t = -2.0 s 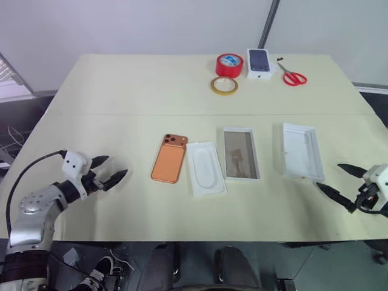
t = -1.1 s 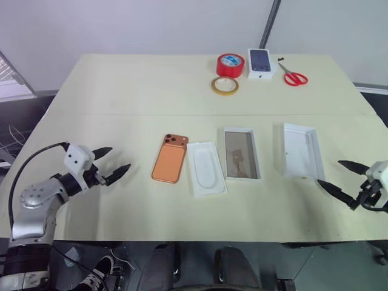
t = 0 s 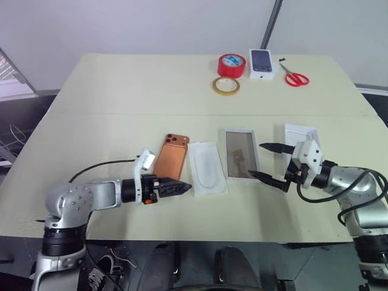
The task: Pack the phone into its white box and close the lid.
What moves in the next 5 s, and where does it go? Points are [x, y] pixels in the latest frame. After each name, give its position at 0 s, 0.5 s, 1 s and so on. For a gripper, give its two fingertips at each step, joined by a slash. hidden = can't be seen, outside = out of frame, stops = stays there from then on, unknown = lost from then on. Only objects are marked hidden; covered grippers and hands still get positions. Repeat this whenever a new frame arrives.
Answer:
white insert tray: [206, 168] [210, 168] [215, 164] [201, 145] [205, 138] [213, 137] [225, 150] [231, 164] [230, 164] [227, 164] [220, 165]
white box base with brown interior: [241, 154] [246, 155] [246, 155] [246, 155] [247, 154] [227, 164] [228, 166] [229, 166] [229, 166] [226, 166] [220, 166]
left gripper: [189, 187]/[192, 186] [206, 180]/[210, 178] [202, 184]/[204, 184] [190, 165]/[192, 164] [195, 159]/[196, 158] [201, 157]/[203, 156] [213, 167]/[215, 166] [218, 167]/[222, 166] [189, 150]/[198, 155] [158, 136]/[172, 152] [156, 132]/[171, 147]
right gripper: [259, 145]/[248, 171] [258, 143]/[246, 169] [258, 142]/[246, 167] [247, 158]/[240, 186] [246, 178]/[243, 182] [232, 183]/[232, 191] [264, 166]/[259, 190] [263, 151]/[256, 171] [238, 148]/[234, 155] [217, 160]/[216, 162] [207, 164]/[207, 165]

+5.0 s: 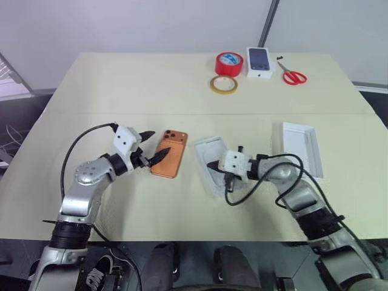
white insert tray: [220, 165] [220, 165] [232, 159] [232, 160] [231, 161] [223, 163] stops
white box base with brown interior: [220, 166] [220, 167] [232, 160] [232, 161] [231, 162] [223, 164] stops
left gripper: [156, 132]/[171, 147] [157, 131]/[173, 145] [158, 130]/[174, 145] [160, 130]/[176, 145] [160, 130]/[175, 145] [147, 133]/[162, 145] [150, 143]/[162, 148] [157, 150]/[166, 150] [165, 153]/[172, 151] [165, 159]/[169, 158] [166, 159]/[168, 158]
right gripper: [207, 164]/[207, 165] [209, 155]/[209, 157] [224, 151]/[224, 153] [260, 139]/[259, 141] [256, 171]/[256, 173] [244, 150]/[243, 152] [217, 143]/[217, 145] [191, 152]/[191, 154] [181, 156]/[181, 158] [180, 158]/[180, 160] [210, 173]/[212, 193]

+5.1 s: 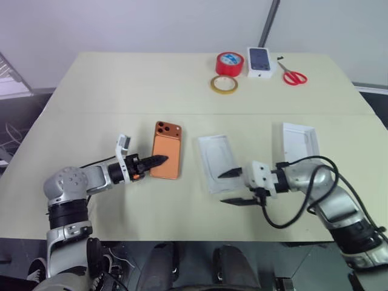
orange phone: [166, 150] [166, 146] [166, 144] [172, 139] [192, 138] [204, 156] [208, 156] [211, 155] [226, 158] [245, 163] [243, 164]
white insert tray: [220, 163] [220, 163] [219, 162] [213, 156] [204, 154] [207, 154] [209, 155] [211, 155] [226, 158] [245, 164] [244, 164]
white box base with brown interior: [220, 164] [220, 164] [219, 163] [213, 158] [204, 155] [207, 155] [209, 156] [211, 156] [226, 159] [245, 165] [244, 165]
left gripper: [166, 159]/[169, 157] [167, 156]/[169, 154] [167, 154]/[169, 152] [172, 149]/[175, 147] [191, 145]/[194, 143] [199, 155]/[203, 152] [198, 155]/[201, 153] [197, 156]/[199, 154] [209, 159]/[210, 157] [225, 161]/[226, 160] [210, 152]/[213, 155]
right gripper: [218, 177]/[220, 201] [225, 182]/[227, 199] [225, 184]/[226, 195] [214, 179]/[214, 185] [209, 167]/[206, 184] [230, 156]/[227, 172] [230, 156]/[228, 166] [230, 156]/[229, 161] [242, 157]/[242, 159] [261, 162]/[261, 164] [264, 153]/[264, 157]

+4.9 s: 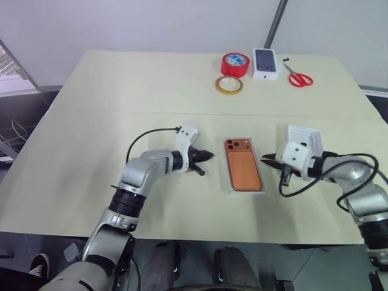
white box lid with orange phone picture: [307, 153] [307, 153] [307, 153] [303, 151] [300, 147] [285, 133] [260, 110] [222, 110] [214, 155] [215, 156] [227, 158]
left gripper: [213, 155]/[215, 155] [195, 138]/[206, 159] [184, 136]/[192, 161] [184, 135]/[195, 161] [184, 134]/[195, 159] [183, 133]/[195, 156] [181, 132]/[195, 153] [176, 132]/[189, 149] [176, 131]/[190, 150] [202, 156]/[203, 158] [208, 157]/[209, 158]
right gripper: [261, 156]/[260, 160] [276, 144]/[278, 146] [272, 155]/[273, 158] [267, 154]/[270, 156] [275, 149]/[277, 152] [265, 137]/[267, 139] [248, 115]/[250, 118] [218, 115]/[220, 117] [210, 156]/[212, 158] [211, 151]/[213, 153] [231, 148]/[232, 150]

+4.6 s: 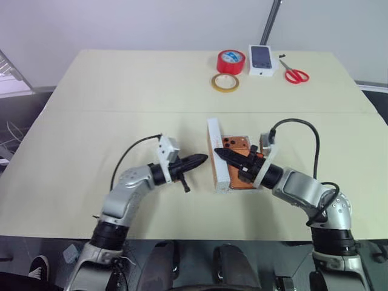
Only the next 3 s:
white box lid with orange phone picture: [218, 155] [229, 158] [239, 161] [245, 161] stops
left gripper: [207, 156]/[209, 157] [208, 157]/[209, 159] [208, 159]/[210, 160] [223, 158]/[225, 159] [225, 157]/[226, 158] [229, 153]/[230, 154] [235, 144]/[236, 145]
right gripper: [214, 149]/[216, 152] [236, 147]/[236, 150] [257, 146]/[257, 148] [260, 150]/[261, 152] [262, 151]/[263, 153] [257, 152]/[258, 154] [250, 151]/[251, 153]

